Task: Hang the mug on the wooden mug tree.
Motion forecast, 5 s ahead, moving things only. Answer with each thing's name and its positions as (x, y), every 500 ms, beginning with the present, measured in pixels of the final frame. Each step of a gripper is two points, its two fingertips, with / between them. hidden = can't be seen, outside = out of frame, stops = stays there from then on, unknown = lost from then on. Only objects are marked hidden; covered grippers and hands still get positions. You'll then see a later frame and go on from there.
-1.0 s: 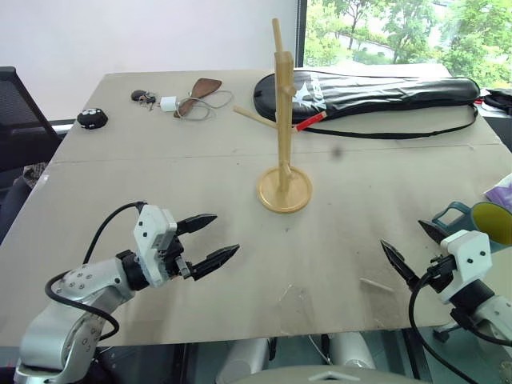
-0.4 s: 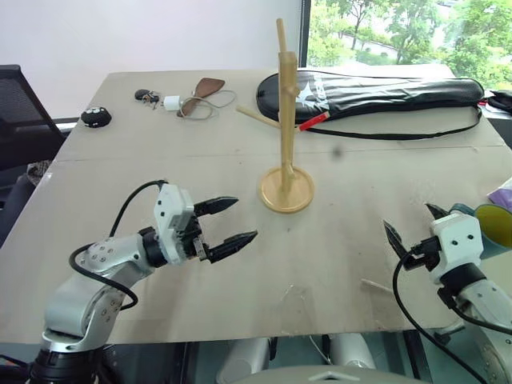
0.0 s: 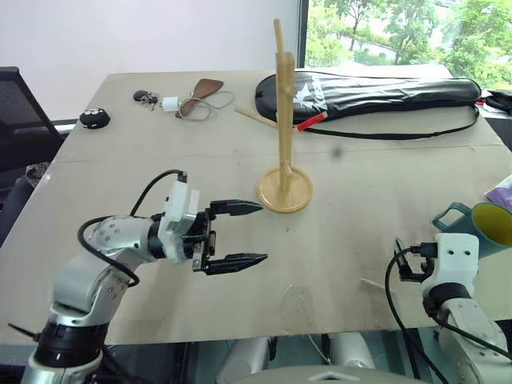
teal mug with yellow interior: (482, 227) (482, 227) (482, 227) (482, 227) (486, 225) (486, 221) (466, 197) (417, 158) (367, 128) (342, 107) (318, 106)
left gripper: (263, 207)/(268, 256) (263, 211)/(264, 260) (264, 211)/(266, 260) (262, 211)/(266, 259) (262, 211)/(266, 259) (263, 211)/(267, 259) (258, 209)/(265, 256) (241, 200)/(254, 245) (216, 183)/(236, 232) (229, 172)/(255, 224) (239, 167)/(274, 223)
right gripper: (396, 238)/(440, 234) (390, 218)/(434, 215) (399, 213)/(445, 210) (415, 203)/(458, 207) (432, 201)/(467, 212) (443, 203)/(466, 212) (422, 197)/(438, 198) (369, 178)/(384, 173) (332, 164)/(339, 159) (315, 151)/(319, 146) (299, 152)/(302, 147)

